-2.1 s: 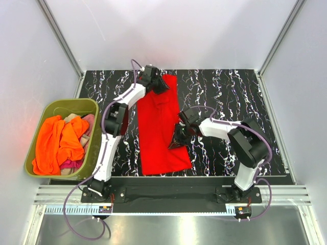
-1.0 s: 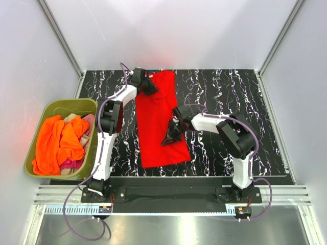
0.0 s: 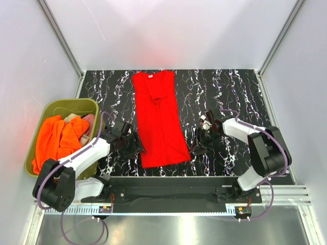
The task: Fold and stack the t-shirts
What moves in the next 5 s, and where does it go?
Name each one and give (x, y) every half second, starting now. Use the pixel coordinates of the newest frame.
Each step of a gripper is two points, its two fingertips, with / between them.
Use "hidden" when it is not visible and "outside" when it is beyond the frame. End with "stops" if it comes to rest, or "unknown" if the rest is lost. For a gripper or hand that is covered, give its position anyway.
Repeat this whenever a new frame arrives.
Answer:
red t-shirt: (159, 120) (159, 120) (159, 122) (159, 123) (158, 117) (157, 111) (157, 108) (157, 107) stops
left gripper: (137, 157)/(146, 152) (138, 161)/(146, 157) (140, 164)/(144, 161) (141, 164)/(143, 162) (138, 145)/(139, 144) (134, 127)/(136, 125) (133, 117)/(135, 115) (134, 112)/(136, 111) (137, 114)/(140, 112) (141, 119)/(146, 116) (141, 120)/(147, 118)
right gripper: (189, 152)/(196, 155) (188, 155)/(193, 158) (188, 160)/(191, 162) (188, 162)/(190, 163) (184, 143)/(185, 144) (179, 124)/(180, 125) (177, 114)/(178, 115) (177, 111)/(179, 112) (171, 114)/(175, 115) (164, 119)/(169, 120) (162, 106)/(169, 109)

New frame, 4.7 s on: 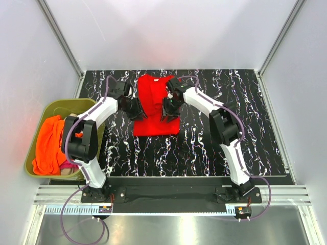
red t-shirt: (157, 106) (157, 104) (157, 104) (157, 104) (157, 104) (158, 105) (158, 112) (160, 115) stops
left gripper: (143, 120)/(148, 117) (140, 120)/(146, 118) (136, 128)/(142, 124) (133, 131)/(139, 128) (135, 133)/(138, 131) (135, 135)/(137, 133) (134, 141)/(136, 140) (130, 132)/(136, 129) (141, 127)/(147, 125) (136, 109)/(142, 106) (143, 124)/(148, 122)
right gripper: (161, 120)/(167, 122) (163, 101)/(170, 105) (174, 118)/(181, 121) (178, 126)/(183, 129) (177, 129)/(180, 131) (178, 131)/(180, 132) (182, 138)/(184, 139) (181, 133)/(188, 135) (176, 119)/(183, 122) (181, 128)/(187, 131) (176, 133)/(181, 135)

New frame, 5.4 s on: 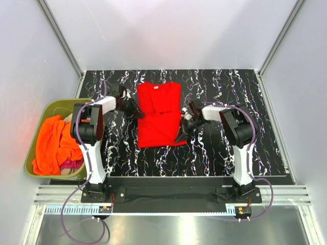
red t-shirt: (160, 115) (160, 115) (161, 116) (162, 116) (162, 116) (162, 117) (161, 117) (162, 119) (163, 121) (164, 127) (165, 134)
left gripper: (143, 118)/(145, 115) (149, 122)/(152, 119) (151, 129)/(155, 126) (149, 138)/(153, 136) (146, 144)/(150, 140) (143, 148)/(147, 142) (141, 151)/(145, 144) (141, 152)/(144, 147) (141, 153)/(143, 151) (141, 158)/(143, 157) (145, 159)/(147, 158)
right gripper: (174, 141)/(177, 143) (174, 126)/(177, 127) (175, 124)/(178, 125) (172, 136)/(175, 138) (172, 143)/(175, 146) (178, 142)/(182, 148) (184, 141)/(188, 149) (185, 144)/(188, 150) (186, 147)/(188, 151) (186, 153)/(188, 156) (188, 160)/(190, 162)

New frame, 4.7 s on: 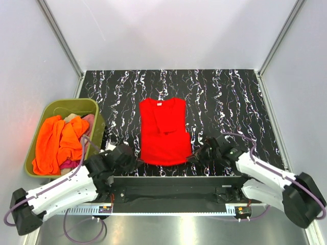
red t-shirt: (164, 132) (165, 131) (163, 122) (161, 116) (161, 111) (159, 108) (159, 108) (161, 108) (162, 110) stops
left gripper: (142, 163)/(144, 162) (145, 148)/(147, 146) (139, 117)/(141, 115) (138, 102)/(140, 100) (138, 95)/(142, 91) (137, 97)/(146, 90) (148, 106)/(153, 104) (147, 108)/(153, 105) (146, 117)/(151, 114) (147, 117)/(152, 115) (147, 104)/(152, 100)
right gripper: (186, 158)/(188, 160) (190, 151)/(191, 153) (186, 119)/(188, 121) (182, 103)/(183, 105) (183, 96)/(188, 100) (185, 91)/(195, 99) (179, 101)/(185, 105) (172, 112)/(174, 113) (175, 109)/(178, 111) (176, 102)/(179, 105) (178, 97)/(181, 100)

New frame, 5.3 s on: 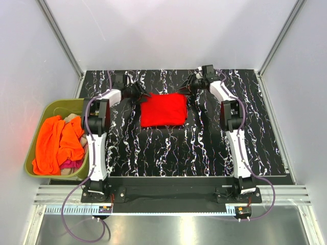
red t-shirt: (163, 110) (164, 109) (164, 109) (164, 109) (164, 109) (164, 109) (164, 109) (164, 108) (172, 112) (192, 114) (221, 103)
left gripper: (146, 100)/(151, 96) (140, 100)/(146, 94) (133, 99)/(142, 93) (139, 114)/(149, 108) (153, 117)/(159, 114) (158, 115)/(164, 112) (153, 116)/(159, 112) (149, 117)/(154, 114) (143, 117)/(148, 114) (140, 118)/(145, 115) (142, 122)/(147, 119)
right gripper: (176, 91)/(180, 94) (182, 88)/(189, 95) (187, 85)/(199, 95) (185, 93)/(193, 104) (184, 100)/(192, 108) (183, 98)/(193, 106) (182, 97)/(190, 104) (182, 98)/(185, 101) (194, 106)/(196, 107) (215, 106)/(217, 107) (235, 90)/(236, 91)

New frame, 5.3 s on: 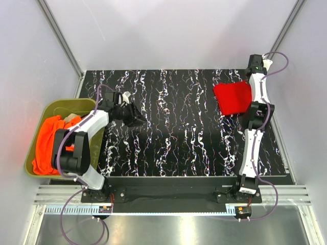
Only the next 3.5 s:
red t-shirt: (238, 97) (244, 91) (245, 89) stops
left gripper: (143, 125)/(148, 121) (143, 124)/(149, 121) (144, 125)/(149, 121) (145, 125)/(150, 121) (146, 125)/(151, 121) (145, 123)/(150, 119) (143, 122)/(149, 118) (143, 140)/(148, 135)
right gripper: (246, 81)/(248, 82) (252, 75)/(254, 76) (253, 74)/(255, 75) (253, 74)/(255, 75) (254, 75)/(256, 76) (253, 72)/(259, 73) (227, 71)/(237, 74) (204, 114)/(215, 121)

